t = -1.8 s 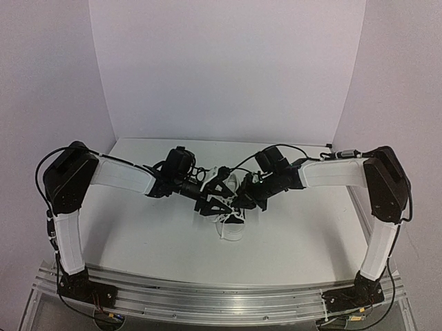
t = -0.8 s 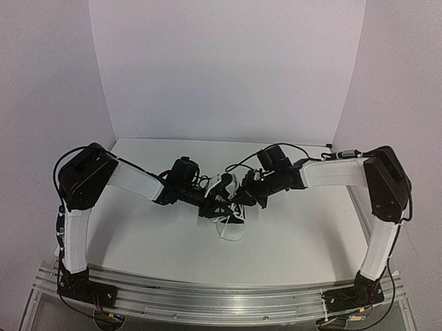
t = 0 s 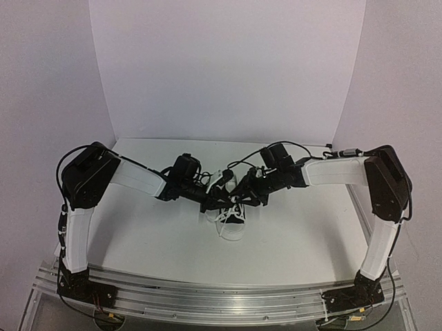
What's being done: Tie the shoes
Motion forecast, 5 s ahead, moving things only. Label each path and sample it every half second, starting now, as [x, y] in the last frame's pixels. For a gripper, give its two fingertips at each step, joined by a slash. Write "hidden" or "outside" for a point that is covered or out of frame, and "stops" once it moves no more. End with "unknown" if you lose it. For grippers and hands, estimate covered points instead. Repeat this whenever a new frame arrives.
robot's right gripper: [231, 194]/[237, 201] [241, 185]/[244, 188] [238, 199]/[240, 200] [238, 198]/[238, 198] [233, 198]/[233, 198] [229, 197]/[237, 201] [243, 189]/[246, 190] [239, 199]/[240, 200] [233, 201]/[236, 202] [229, 196]/[234, 198] [232, 200]/[232, 200]

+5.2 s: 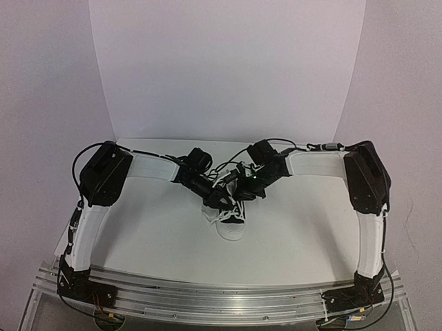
robot's left gripper: [231, 206]/[232, 208] [226, 197]/[227, 204] [220, 198]/[218, 207] [213, 193]/[207, 203] [223, 204]/[216, 213] [229, 212]/[219, 222] [209, 220]/[198, 232] [214, 192]/[211, 212] [217, 189]/[216, 209] [219, 202]/[218, 205] [214, 209]/[212, 216]

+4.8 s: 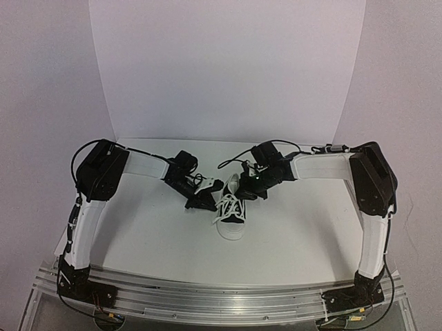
robot's left gripper: [216, 208]/[216, 210] [213, 207]/[210, 216] [212, 207]/[212, 208] [210, 206]/[210, 207] [208, 203]/[208, 204] [203, 198]/[202, 199] [204, 195]/[204, 196] [205, 194]/[205, 194] [222, 181]/[222, 182] [228, 172]/[227, 178] [214, 162]/[211, 183]
robot's right gripper: [236, 197]/[236, 197] [236, 196]/[236, 196] [236, 196]/[236, 196] [240, 190]/[241, 190] [248, 196]/[248, 196] [248, 204]/[248, 204] [253, 206]/[253, 206] [255, 209]/[256, 209] [244, 184]/[253, 188] [236, 175]/[245, 179] [233, 176]/[242, 180]

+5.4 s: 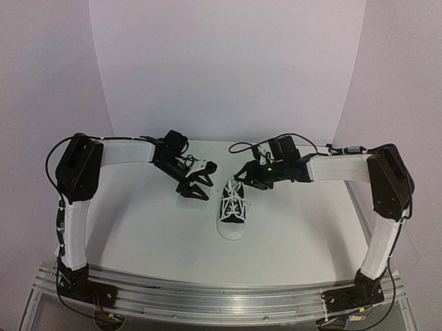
black and white sneaker: [231, 207] [231, 207] [231, 207] [231, 207] [231, 207] [231, 207] [231, 207] [227, 205] [218, 201] [215, 200] [221, 201]
white shoelace: [233, 199] [234, 201] [234, 201] [232, 202] [231, 202] [231, 202] [231, 202] [226, 201] [217, 199] [215, 201] [221, 203]
robot's left gripper: [212, 186]/[208, 199] [223, 197]/[222, 204] [224, 200]/[224, 200] [211, 213]/[211, 214] [211, 214]/[209, 222] [225, 170]/[228, 181] [234, 186]/[236, 189] [221, 177]/[221, 178] [207, 186]/[207, 186] [203, 194]/[203, 194] [205, 199]/[207, 200]
robot's right gripper: [235, 178]/[244, 182] [239, 183]/[248, 187] [240, 185]/[249, 189] [241, 189]/[251, 193] [239, 193]/[247, 197] [239, 193]/[243, 196] [241, 194]/[241, 194] [246, 197]/[246, 197] [246, 199]/[246, 199] [245, 203]/[245, 203] [239, 200]/[247, 205]

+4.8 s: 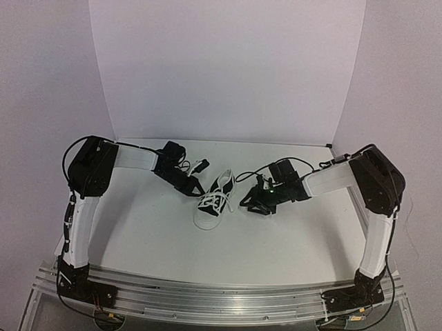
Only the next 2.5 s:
black and white sneaker: [215, 200] [230, 203] [232, 203] [230, 204] [227, 205] [225, 205]
white shoelace: [215, 201] [229, 205] [226, 202] [224, 202] stops
robot's left gripper: [204, 196]/[205, 197] [213, 208]/[218, 209] [198, 187]/[205, 191] [184, 173]/[197, 181] [174, 169]/[188, 178] [138, 157]/[154, 168]
robot's right gripper: [241, 203]/[248, 208] [236, 192]/[243, 197] [253, 193]/[260, 198] [239, 211]/[247, 215] [234, 212]/[242, 217] [289, 169]/[297, 177]

